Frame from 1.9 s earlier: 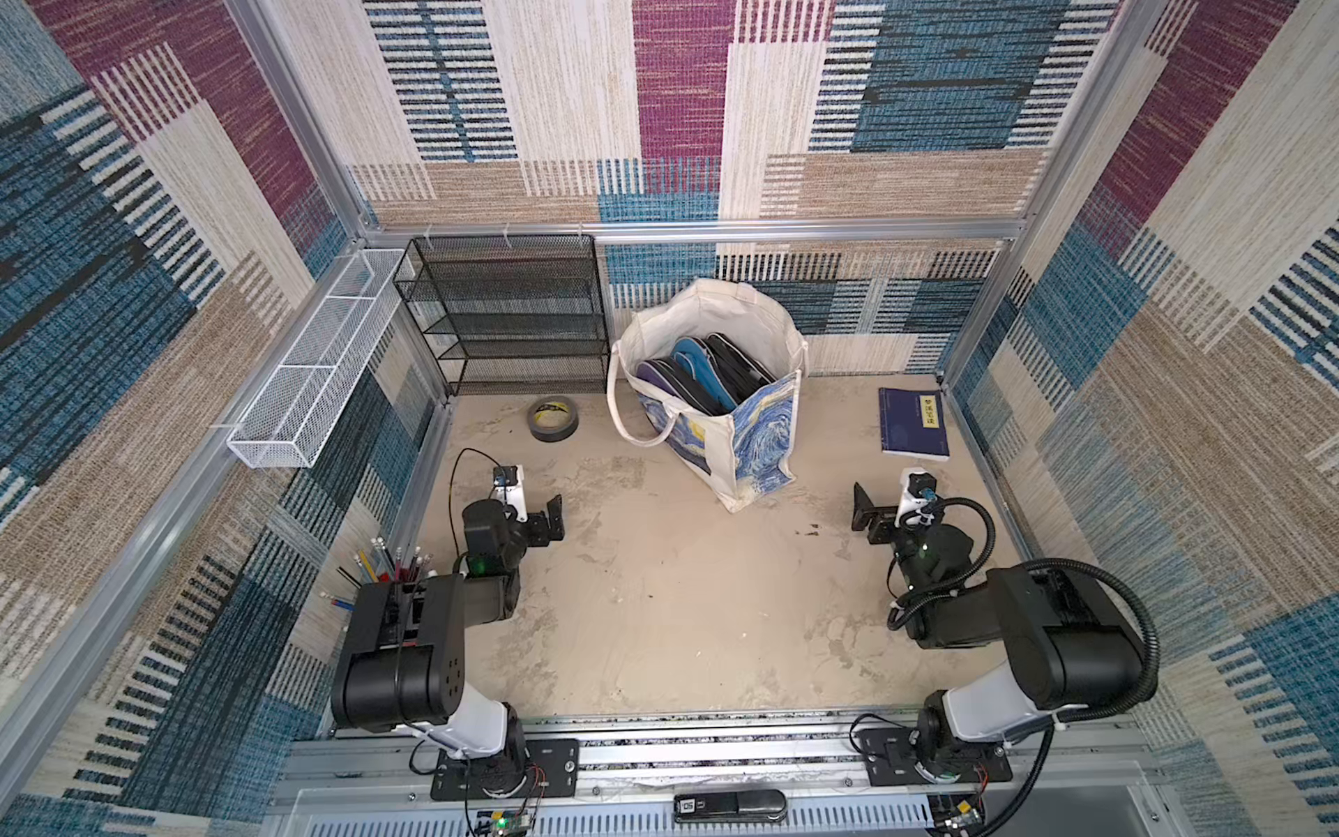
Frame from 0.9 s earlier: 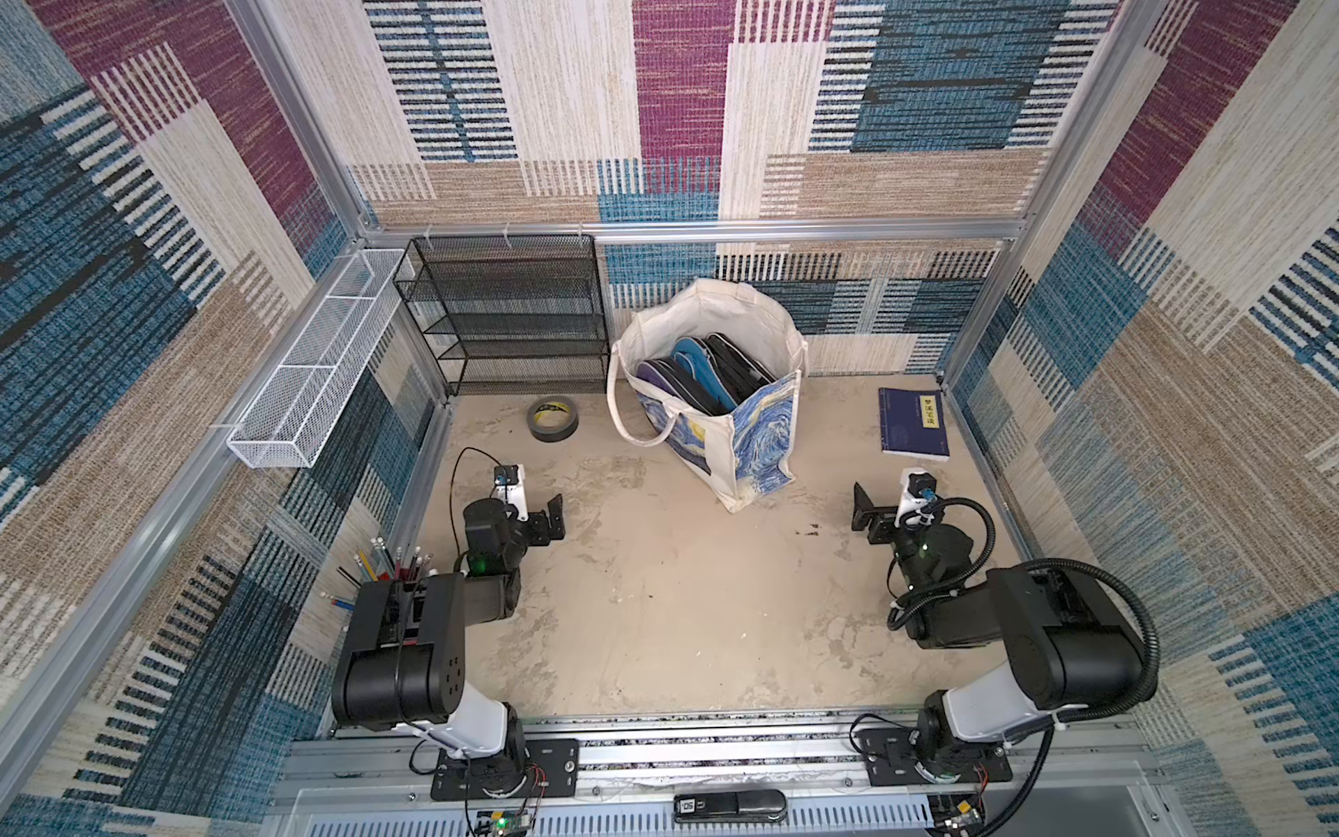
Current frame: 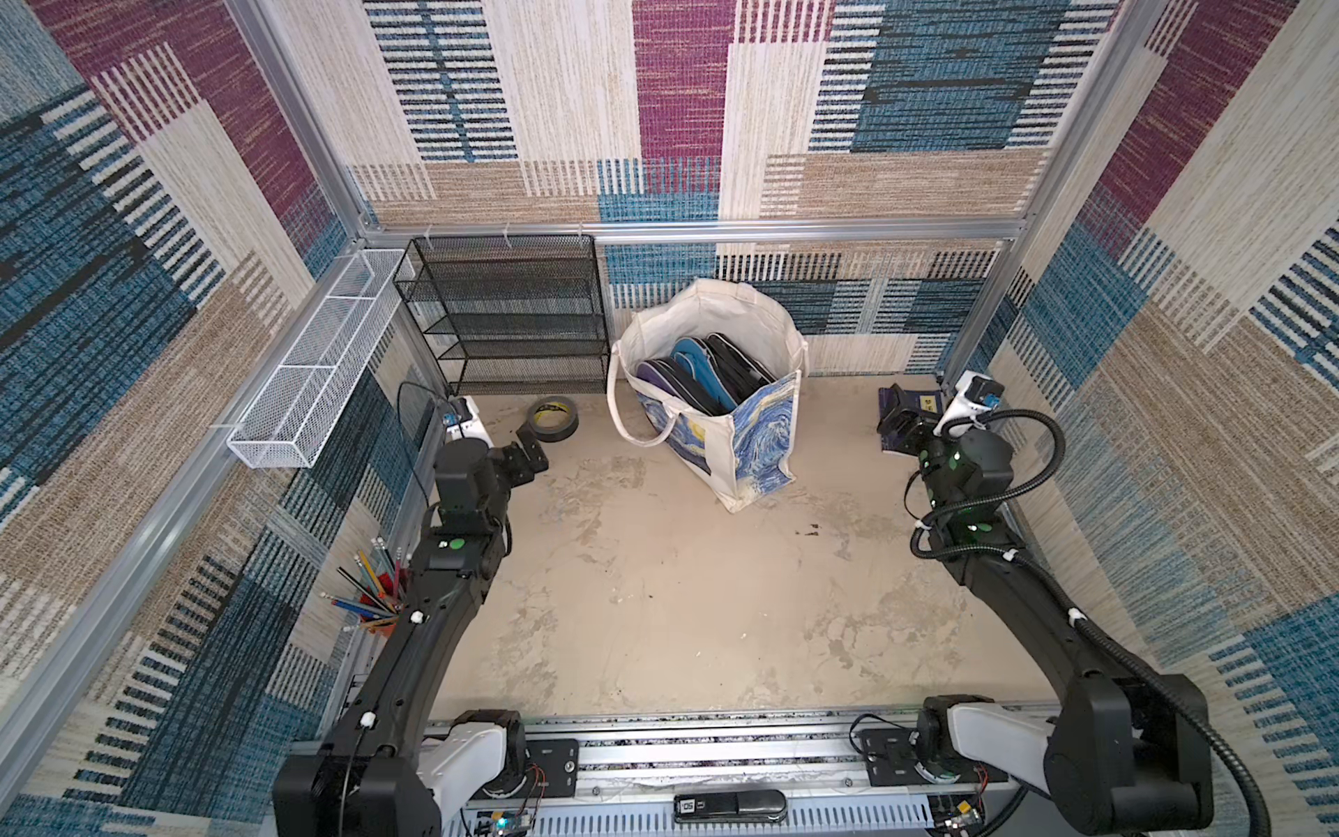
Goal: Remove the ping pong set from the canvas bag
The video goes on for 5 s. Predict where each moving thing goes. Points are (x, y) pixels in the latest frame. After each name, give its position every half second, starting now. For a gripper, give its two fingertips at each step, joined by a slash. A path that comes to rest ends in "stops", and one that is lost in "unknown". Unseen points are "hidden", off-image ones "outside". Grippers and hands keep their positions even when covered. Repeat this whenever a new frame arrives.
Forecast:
canvas tote bag with blue print: (713, 391) (713, 391) (713, 391) (713, 391) (694, 411) (675, 432) (663, 444) stops
blue paddle case: (705, 387) (705, 387) (705, 387) (705, 387) (688, 406) (671, 424) (662, 436) stops
Deerway ping pong set with orange balls: (734, 381) (734, 381) (734, 381) (734, 381) (721, 400) (707, 419) (699, 431) stops
red paddle in clear case: (720, 385) (720, 385) (720, 385) (720, 385) (704, 404) (689, 424) (680, 436) stops
robot's left gripper: (474, 442)/(529, 424) (548, 414)/(594, 393) (622, 405)/(657, 375) (664, 391)/(667, 388) (628, 420)/(629, 420) (577, 434)/(596, 414) (576, 461)/(612, 427) (628, 498)/(638, 487) (649, 540)/(650, 540) (645, 534)/(645, 534) (645, 528)/(645, 528)
robot's right gripper: (892, 387)/(947, 401) (832, 311)/(886, 316) (782, 331)/(833, 335) (781, 357)/(806, 360) (772, 408)/(774, 408) (724, 457)/(752, 452) (706, 391)/(761, 381) (725, 396)/(734, 395) (752, 418)/(753, 418) (702, 389)/(752, 373) (648, 407)/(686, 388)

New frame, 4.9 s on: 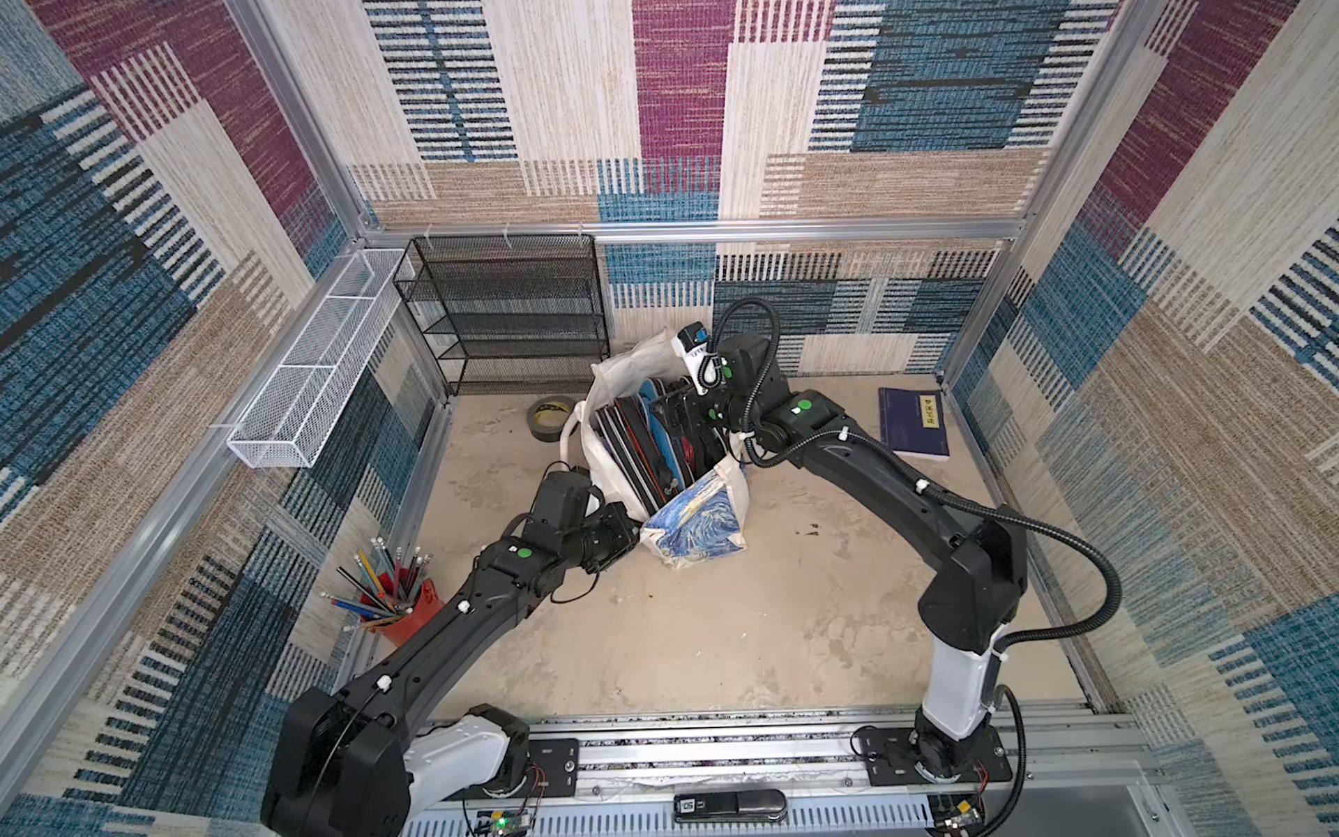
blue paddle case: (663, 444) (663, 444) (663, 444) (663, 441) (658, 419) (662, 380) (683, 344) (759, 345) (780, 377) (755, 399) (745, 418)
red paddle in clear case: (680, 439) (680, 439) (680, 439) (680, 439) hidden (657, 442) stops
robot's left gripper: (644, 529)/(645, 528) (644, 527)/(645, 527) (642, 526)/(642, 526) (641, 526)/(642, 526) (634, 507)/(634, 507) (611, 507)/(612, 507) (597, 505)/(597, 505) (597, 500)/(598, 499) stops
robot's right gripper: (651, 406)/(692, 386) (640, 406)/(668, 393) (641, 421)/(664, 410) (653, 418)/(656, 417) (644, 393)/(648, 392) (653, 343)/(657, 342) (681, 309)/(685, 308) (778, 309)/(781, 309) (798, 351)/(801, 351) (766, 368)/(768, 369) (770, 395)/(772, 396)

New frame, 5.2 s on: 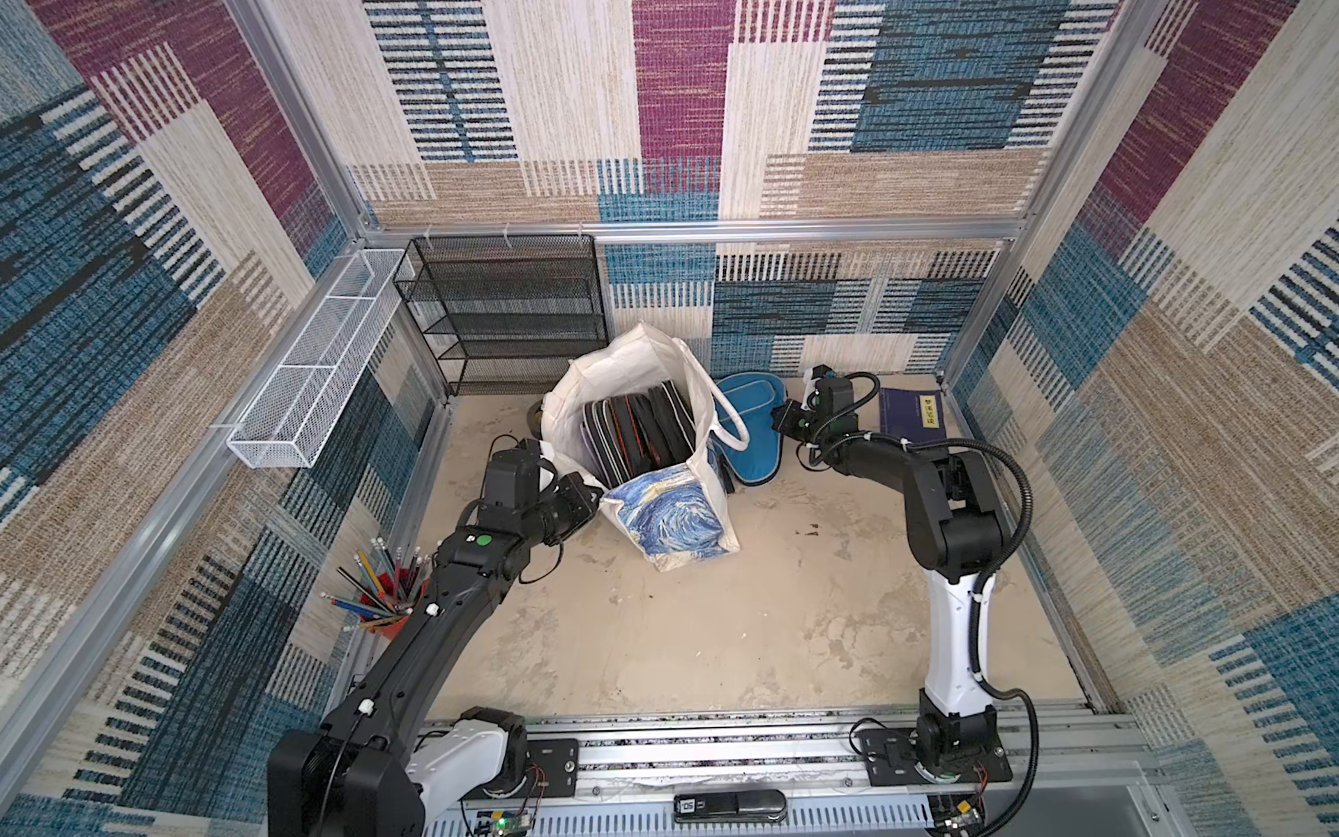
robot's right gripper: (772, 411)/(774, 412) (758, 417)/(760, 418) (751, 402)/(753, 403) (742, 396)/(773, 414) (746, 359)/(786, 369) (643, 394)/(688, 376) (633, 478)/(670, 459) (641, 499)/(678, 481) (626, 436)/(670, 419) (623, 399)/(657, 390) (656, 403)/(685, 394)

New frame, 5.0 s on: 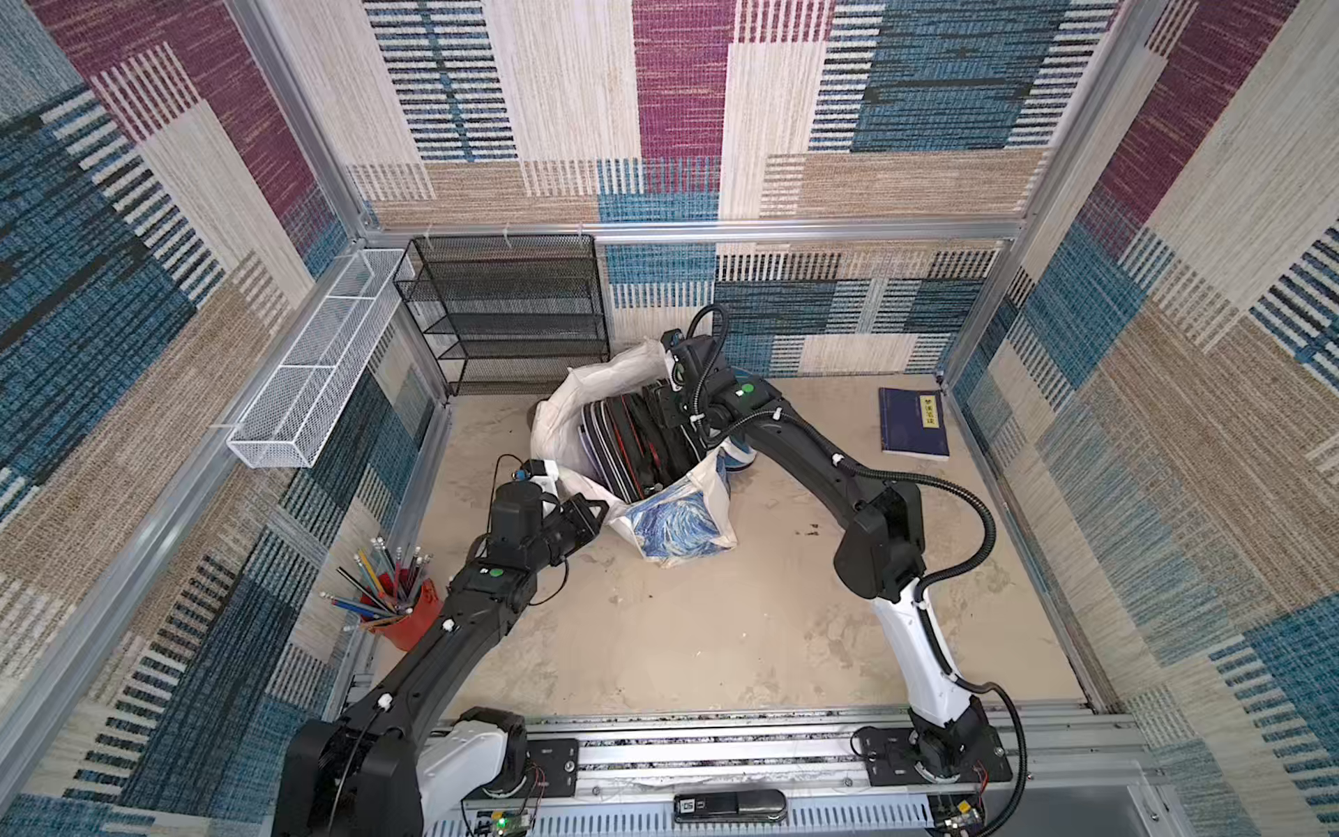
Deerway ping pong set with orange balls: (676, 435) (678, 433) (678, 433) (677, 432) (672, 427) (673, 405) (679, 370) (711, 333) (743, 318) (793, 331) (817, 351)
robot's right gripper: (656, 403)/(685, 394) (671, 402)/(696, 394) (676, 414)/(699, 405) (679, 416)/(682, 414) (667, 401)/(671, 400) (663, 375)/(667, 373) (670, 332)/(674, 331) (717, 290)/(721, 289) (755, 274)/(759, 273) (816, 290)/(819, 290) (837, 313)/(839, 314)

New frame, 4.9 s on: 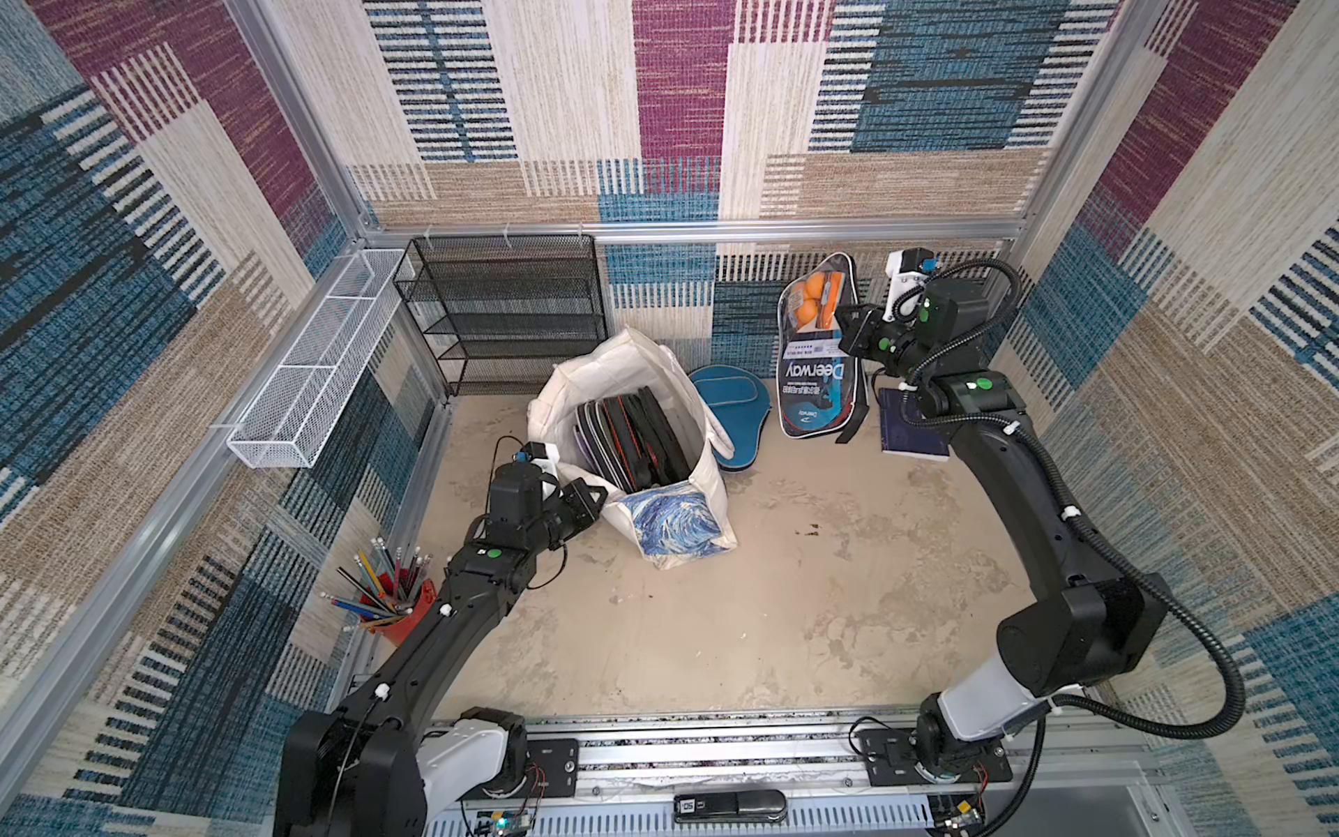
Deerway ping pong set with orange balls: (818, 347) (814, 364) (804, 385) (786, 401) (780, 388) (774, 383) (764, 393) (756, 404) (759, 412) stops
robot's right gripper: (837, 310)/(840, 310) (838, 327)/(841, 328) (829, 351)/(830, 352) (803, 369)/(803, 371) (796, 362)/(796, 363) (795, 334)/(795, 335) (777, 353)/(777, 354) (782, 381)/(782, 382) (790, 390)/(789, 395) (794, 385)/(796, 411) (801, 369)/(815, 399)

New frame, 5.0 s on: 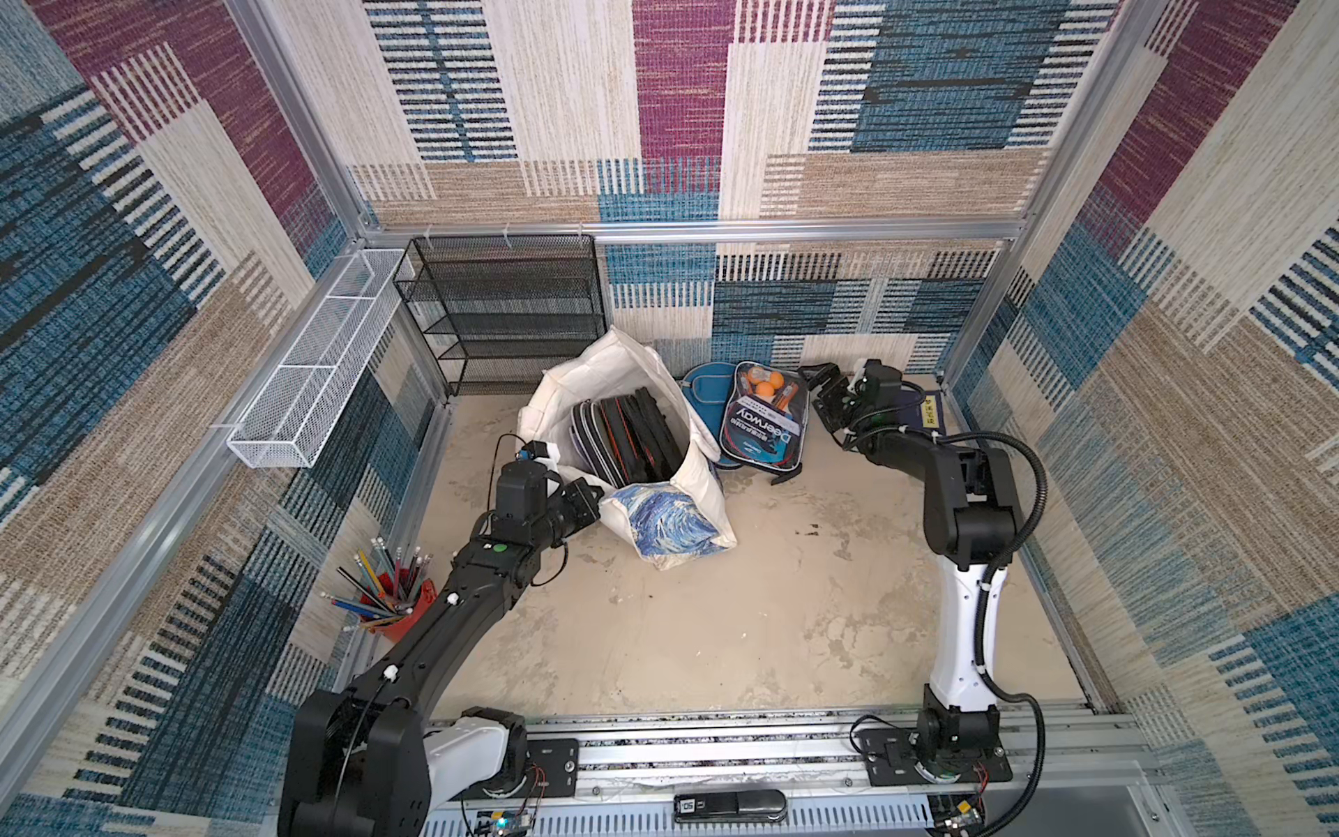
red paddle in clear case: (657, 439) (657, 439) (658, 439) (662, 439) (664, 439) (668, 437) (669, 436) (668, 430) (667, 413) (670, 388) (673, 363)
robot's right gripper: (801, 369)/(815, 399) (768, 341)/(803, 356) (658, 347)/(706, 329) (580, 400)/(619, 375) (634, 411)/(667, 396) (657, 412)/(685, 401) (666, 420)/(685, 412) (664, 420)/(671, 417) (654, 397)/(662, 394) (651, 368)/(660, 365) (658, 327)/(668, 324)

